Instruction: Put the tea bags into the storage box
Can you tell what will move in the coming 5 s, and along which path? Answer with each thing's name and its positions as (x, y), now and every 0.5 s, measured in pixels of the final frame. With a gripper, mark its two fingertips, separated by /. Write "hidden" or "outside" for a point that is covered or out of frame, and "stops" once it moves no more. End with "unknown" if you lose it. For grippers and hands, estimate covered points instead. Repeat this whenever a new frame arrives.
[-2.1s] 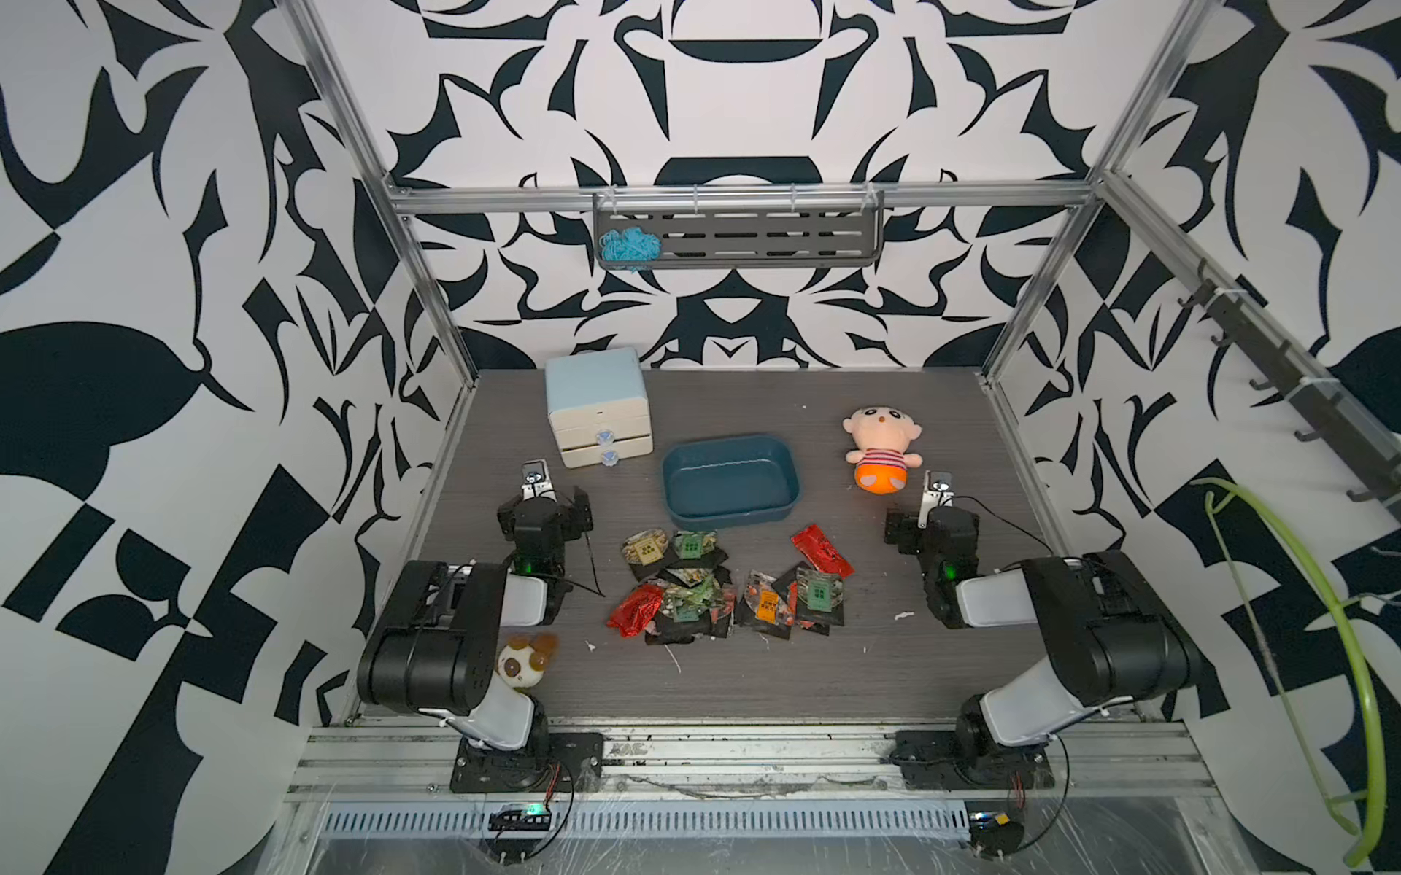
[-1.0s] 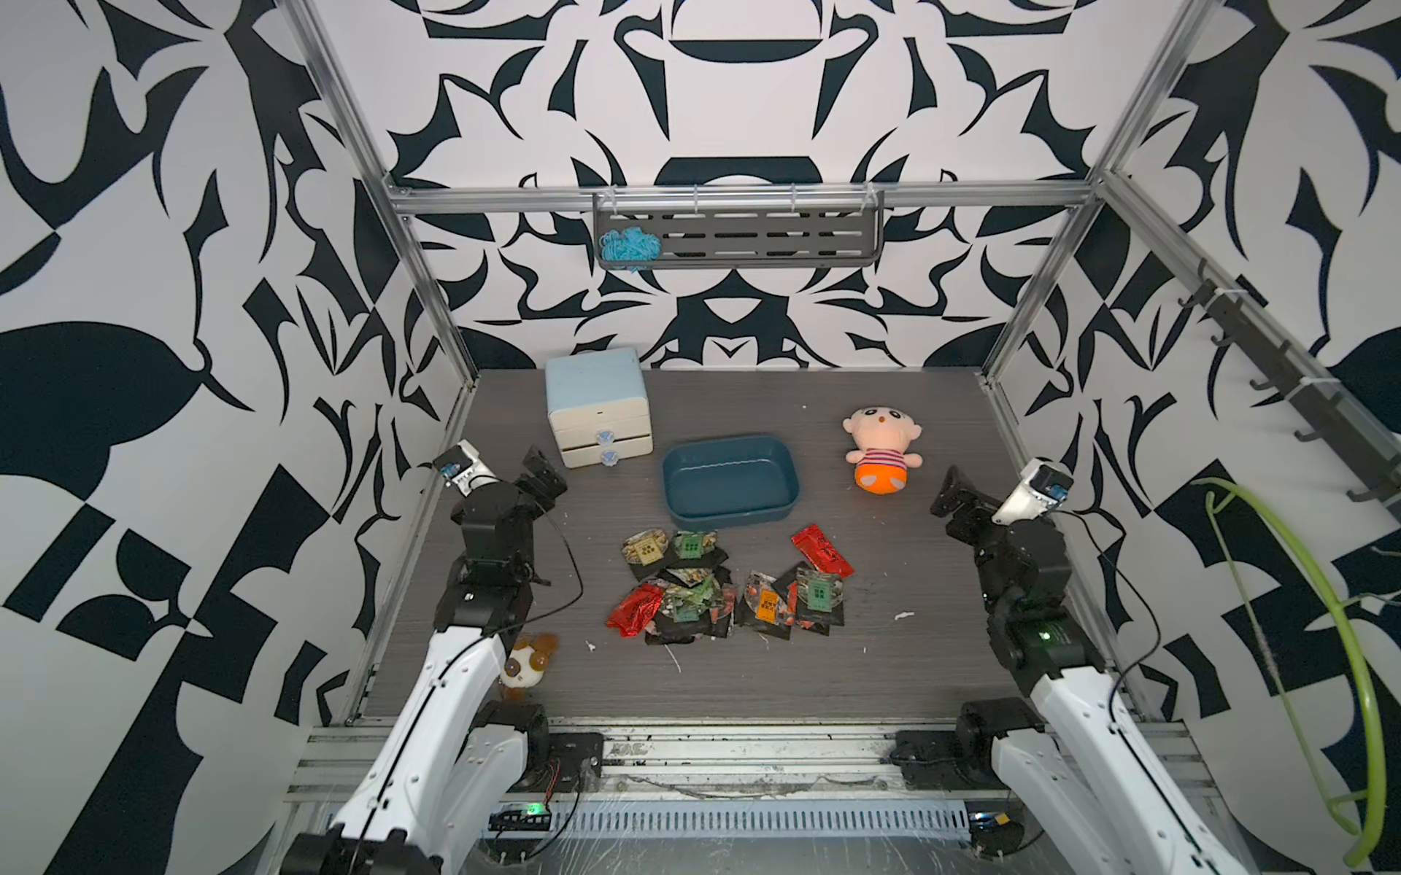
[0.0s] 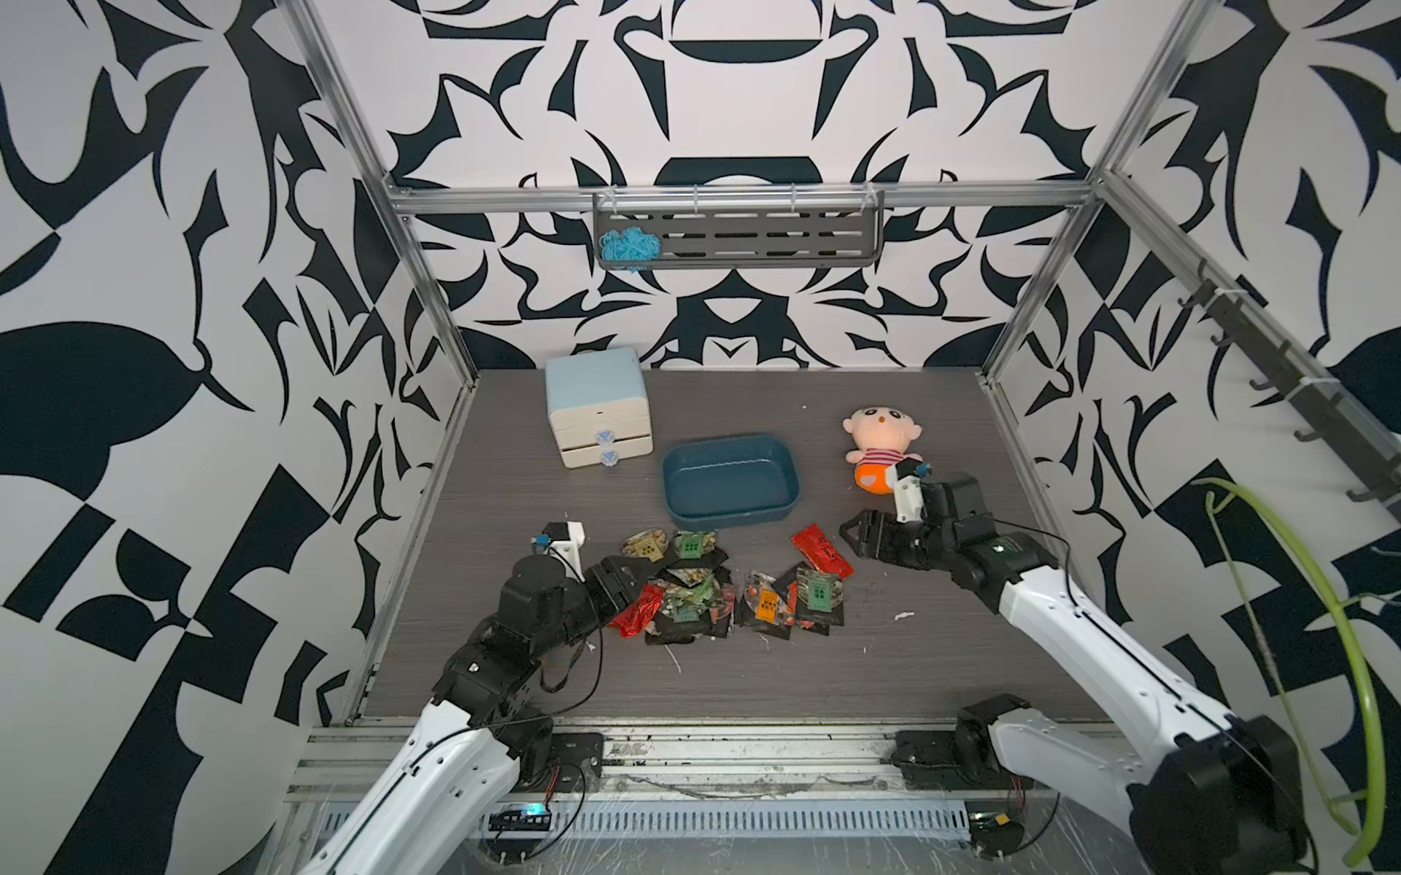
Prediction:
green-label tea bag: (819, 597) (819, 597) (819, 597) (819, 597) (821, 597) (820, 595) (813, 590) (803, 582) hidden (751, 477) (754, 487)
robot's left gripper: (633, 578)/(651, 563) (746, 576)/(769, 570) (792, 573)/(812, 569) (794, 589)/(810, 586) (798, 589)/(810, 586) (807, 588)/(813, 586) (806, 585)/(806, 585) (761, 552)/(761, 552) (723, 458)/(723, 458) (744, 460)/(744, 460) (741, 473)/(745, 471)
robot's right gripper: (839, 530)/(868, 537) (838, 586)/(859, 590) (833, 581)/(845, 584) (833, 582)/(842, 584) (831, 586)/(839, 588) (831, 588)/(838, 589) (834, 579)/(843, 580) (851, 569)/(867, 572) (852, 575)/(868, 578) stops

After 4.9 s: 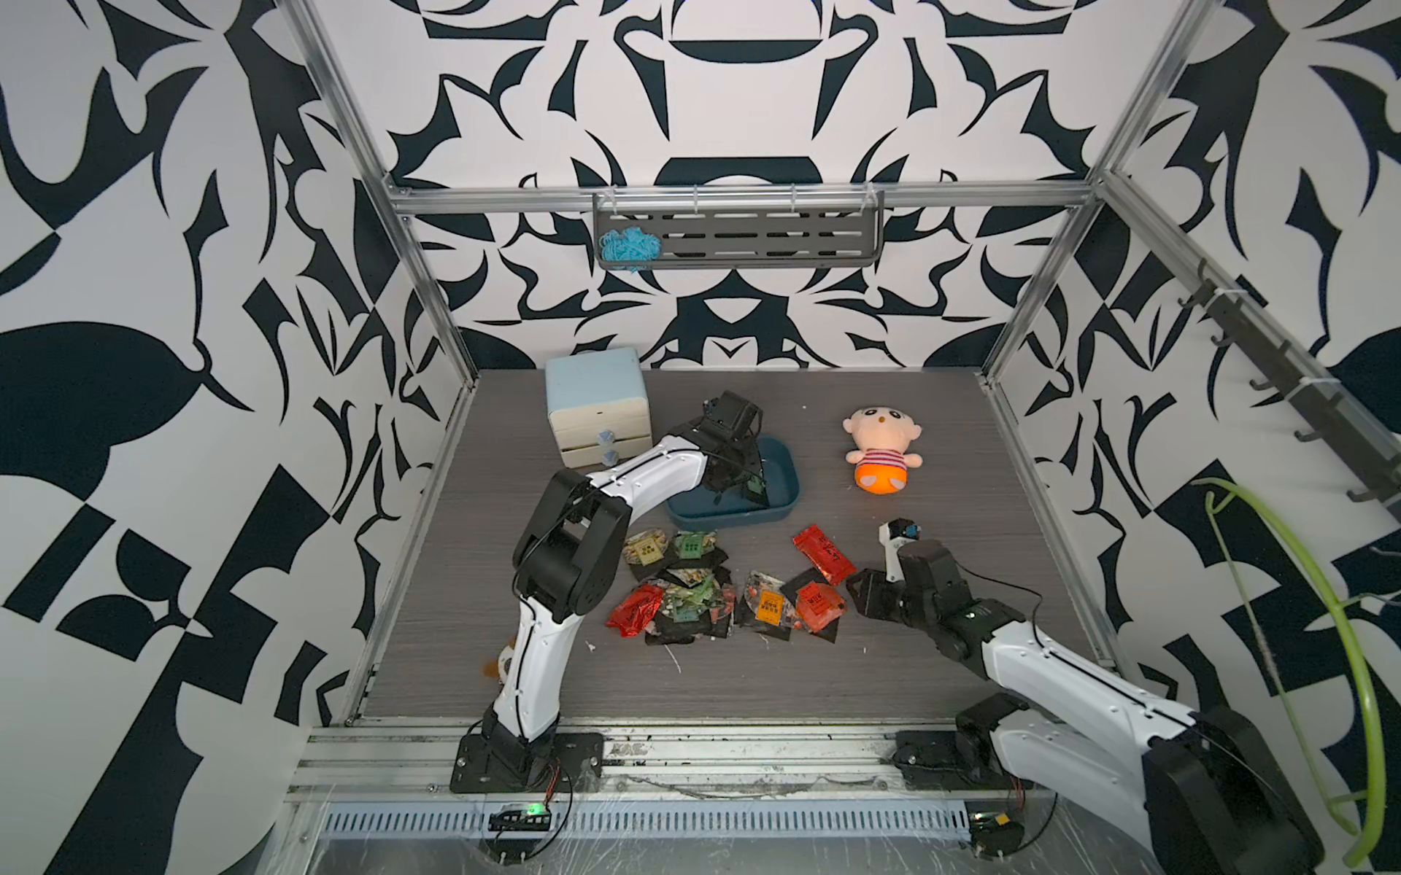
red-label tea bag: (817, 606) (817, 606) (817, 606) (817, 606) (817, 606) (821, 606) (819, 599) (818, 597) (817, 595) (776, 569) (737, 512)
robot's left gripper: (744, 469)/(744, 469) (714, 473)/(742, 464) (716, 566)/(748, 556) (775, 602)/(796, 592) (785, 603)/(805, 593) (792, 593)/(810, 584) (799, 584)/(813, 576) (803, 586)/(812, 580) (805, 580)/(805, 580) (769, 548)/(769, 548) (711, 484)/(711, 484)
robot's right gripper: (846, 583)/(862, 586) (843, 581)/(858, 583) (839, 584)/(852, 586) (834, 587)/(846, 589) (831, 588)/(842, 589) (828, 590)/(837, 592) (823, 590)/(830, 591) (822, 590)/(830, 591) (829, 582)/(838, 582) (843, 572)/(854, 574) (849, 572)/(860, 573)

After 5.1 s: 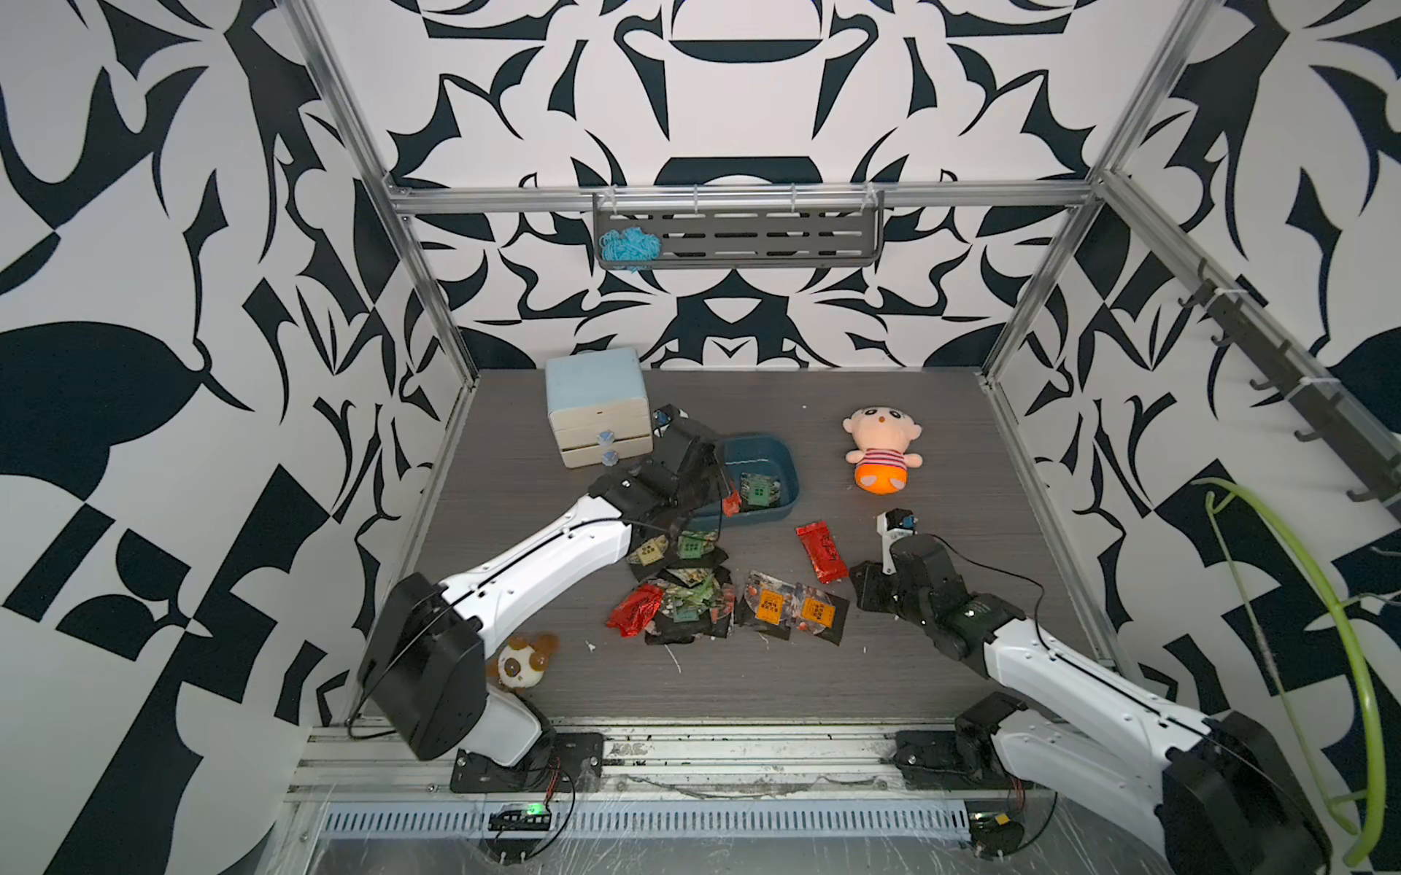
red-label tea bag: (729, 499) (749, 477) (746, 486) (736, 493) stops
robot's left gripper: (714, 472)/(714, 472) (736, 452)/(736, 452) (735, 463)/(735, 463) (712, 470)/(722, 466) (680, 477)/(702, 469) (699, 538)/(722, 530) (744, 591)/(761, 588) (757, 608)/(766, 606) (768, 615)/(777, 613) (774, 607)/(788, 604) (776, 602)/(796, 597)
robot's right gripper: (849, 572)/(860, 574) (849, 576)/(860, 578) (849, 580)/(860, 581) (848, 582)/(859, 583) (847, 581)/(860, 583) (846, 576)/(859, 578) (837, 592)/(846, 595) (816, 631)/(825, 633) (823, 615)/(835, 618) stops

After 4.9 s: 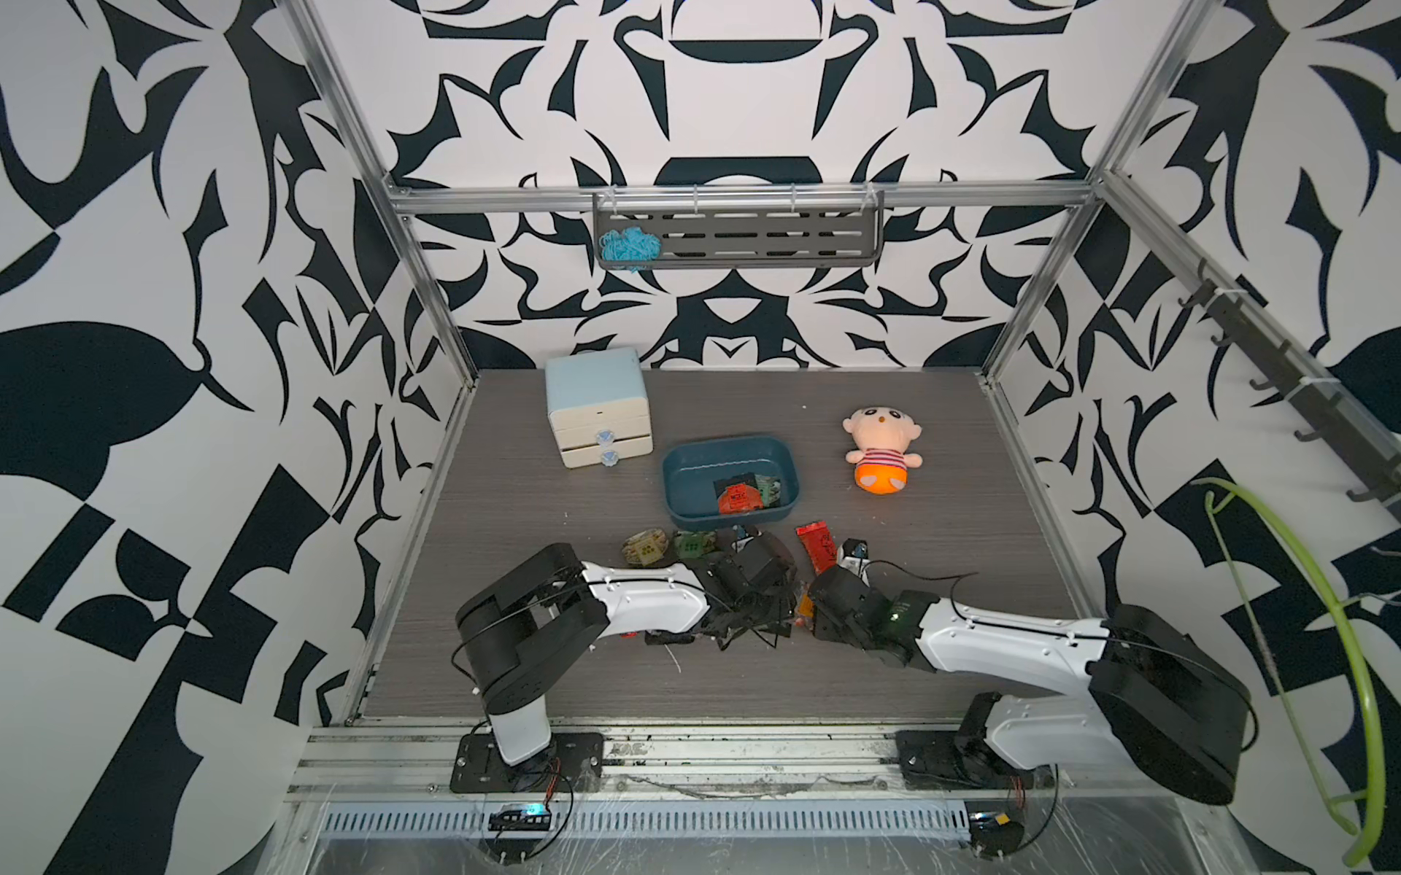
orange-label tea bag: (810, 610) (810, 610) (810, 606) (812, 606) (811, 606) (808, 609) (793, 594) (767, 547) (750, 505) (741, 488) (733, 489)
robot's left gripper: (774, 603)/(794, 598) (778, 600)/(795, 595) (783, 600)/(800, 596) (790, 601)/(798, 599) (796, 604)/(796, 604) (792, 604)/(792, 604) (768, 591)/(768, 591) (738, 515)/(738, 515) (742, 458)/(742, 458) (727, 466)/(727, 466) (695, 477)/(708, 474)
robot's right gripper: (825, 611)/(830, 611) (823, 609)/(826, 610) (823, 609)/(826, 609) (824, 610)/(827, 611) (822, 606)/(824, 606) (831, 610)/(839, 611) (839, 566)/(861, 567) (855, 572)/(875, 571) (855, 579)/(875, 578) stops

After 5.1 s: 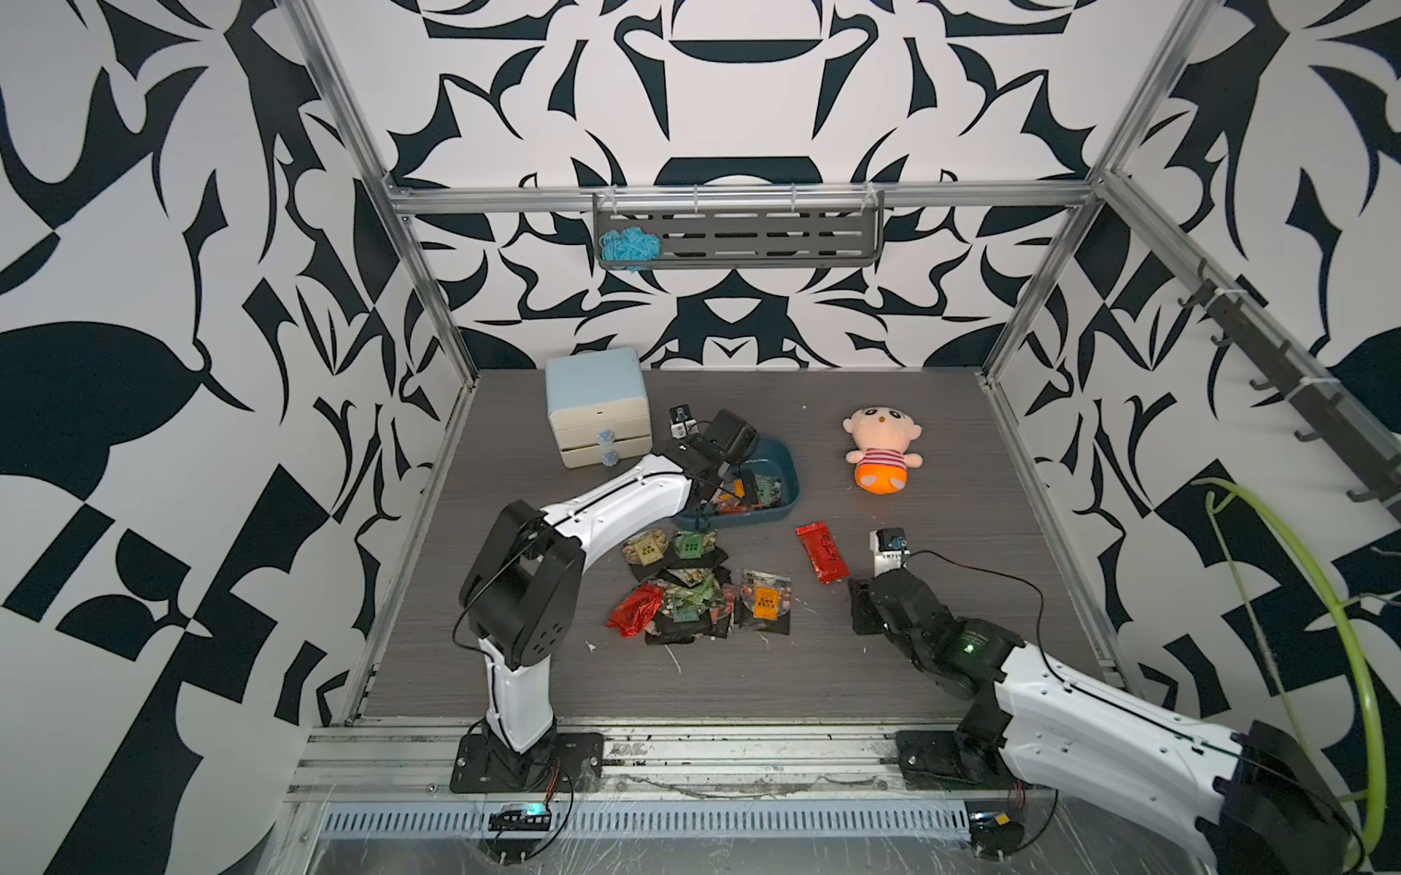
orange-label tea bag: (766, 604) (766, 604) (766, 604) (767, 603) (768, 603) (770, 602) (771, 602) (772, 602) (792, 575) (781, 518) (747, 470)
robot's left gripper: (686, 478)/(702, 474) (688, 519)/(708, 511) (720, 591)/(744, 585) (749, 612)/(767, 607) (745, 611)/(759, 607) (745, 605)/(756, 602) (749, 603)/(754, 601) (751, 601)/(751, 601) (715, 584)/(744, 575) (641, 593)/(692, 572) (619, 617)/(663, 593)
robot's right gripper: (848, 583)/(868, 582) (845, 583)/(865, 581) (825, 583)/(844, 580) (812, 596)/(829, 593) (794, 604)/(808, 601) (787, 606)/(801, 604) (781, 601)/(795, 600) (787, 600)/(787, 600) (799, 583)/(799, 583) (816, 512)/(816, 512) (763, 469)/(763, 469)

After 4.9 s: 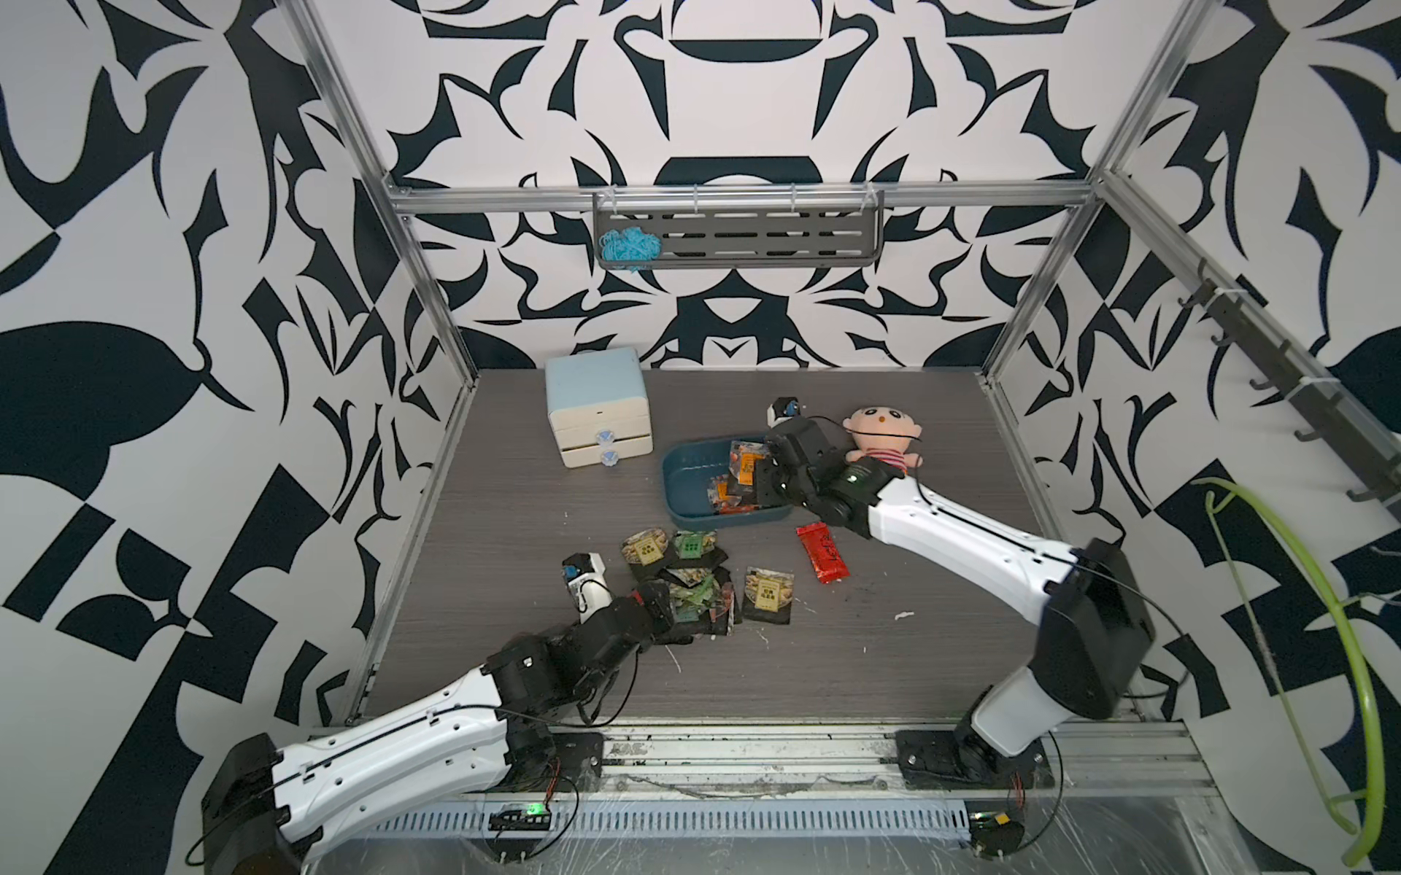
orange-label tea bag: (749, 466) (740, 486) stops
robot's left gripper: (619, 612)/(665, 588) (612, 630)/(651, 604) (618, 622)/(660, 597) (674, 583)/(709, 565) (714, 592)/(750, 578) (735, 603)/(768, 593) (742, 596)/(770, 589) (732, 591)/(759, 584) (750, 589)/(772, 583) (762, 587)/(778, 582) (771, 586)/(771, 586)
robot's right gripper: (765, 470)/(765, 470) (759, 486)/(761, 486) (782, 473)/(804, 471) (837, 547)/(859, 544) (803, 589)/(821, 586) (796, 597)/(813, 595) (795, 597)/(806, 596) (794, 595)/(803, 594) stops

